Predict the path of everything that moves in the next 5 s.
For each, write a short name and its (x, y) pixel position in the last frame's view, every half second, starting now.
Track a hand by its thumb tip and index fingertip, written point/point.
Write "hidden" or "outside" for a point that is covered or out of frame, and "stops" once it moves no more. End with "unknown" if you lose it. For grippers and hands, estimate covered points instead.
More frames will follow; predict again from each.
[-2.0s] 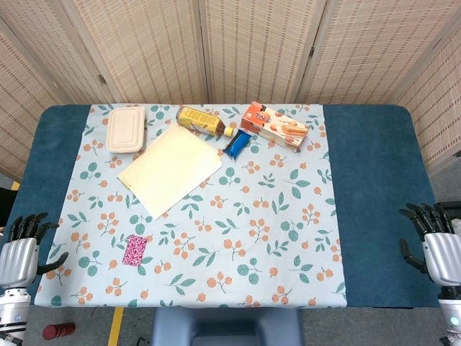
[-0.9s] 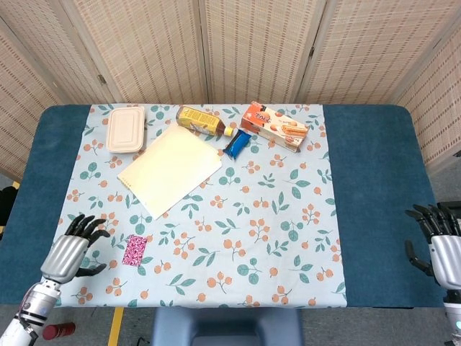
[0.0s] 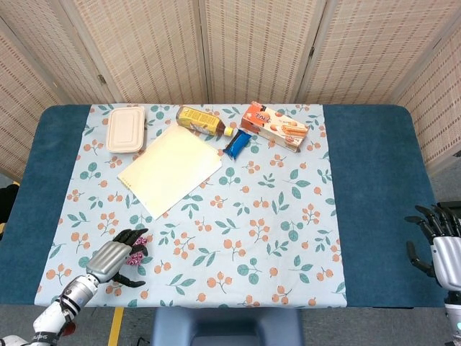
pink patterned playing card: (135, 250) (135, 250) (134, 250) (132, 249) (126, 248) (120, 246) (118, 245) (117, 244) (117, 244) (116, 244) (112, 244)
pink patterned playing card: hidden hidden hidden hidden (130, 249) (127, 248) (126, 247) (126, 247) (126, 247) (122, 246) (113, 245)
left robot hand: (145, 283)/(147, 255) (146, 281)/(146, 255) (145, 282)/(144, 255) (141, 279)/(140, 255) (137, 275)/(134, 251) (131, 270)/(127, 247) (129, 269)/(125, 245) (139, 272)/(135, 248) (143, 274)/(139, 250) (138, 273)/(134, 249) (128, 268)/(122, 247)

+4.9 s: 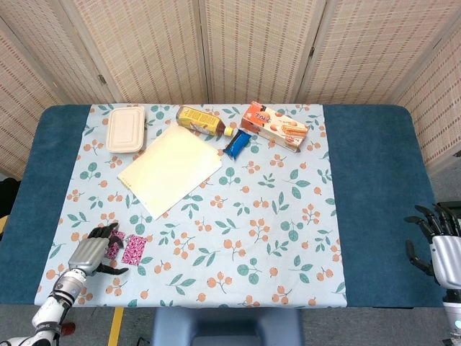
pink patterned playing card: (112, 244) (108, 243) (102, 242) (102, 242) (102, 242) (102, 242) (99, 242) (97, 242) (97, 242) (95, 242) (91, 241)
left robot hand: (128, 269)/(122, 247) (123, 266)/(117, 244) (104, 265)/(105, 235) (102, 261)/(102, 231) (112, 265)/(114, 238) (114, 269)/(115, 241) (107, 270)/(107, 243) (103, 270)/(104, 242) (108, 270)/(109, 243) (105, 270)/(106, 244) (99, 269)/(99, 242)

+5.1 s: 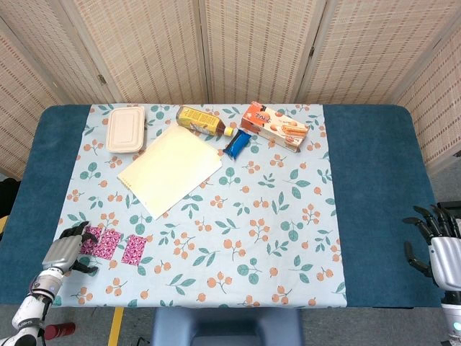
pink patterned playing card: (135, 250) (135, 250) (135, 250) (135, 250) (135, 250) (135, 250) (135, 250) (136, 250) (111, 241) (89, 239) (84, 240)
left robot hand: (98, 268)/(97, 242) (103, 270)/(104, 243) (101, 269)/(101, 243) (112, 267)/(115, 237) (124, 268)/(130, 235) (130, 268)/(137, 235) (131, 267)/(137, 235) (133, 265)/(138, 235) (108, 257)/(113, 225) (85, 253)/(91, 223) (80, 254)/(86, 224)

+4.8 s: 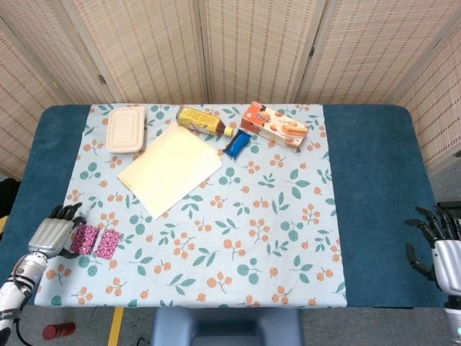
pink patterned playing card: (108, 244) (108, 244) (108, 244) (108, 244) (108, 244) (108, 244) (107, 244) (95, 241) (86, 240) stops
left robot hand: (79, 254)/(85, 223) (80, 255)/(86, 224) (81, 256)/(89, 222) (93, 259)/(102, 225) (103, 261)/(112, 229) (105, 261)/(113, 231) (103, 259)/(110, 230) (91, 256)/(99, 227) (81, 254)/(87, 225) (79, 254)/(85, 224) (80, 256)/(88, 220)

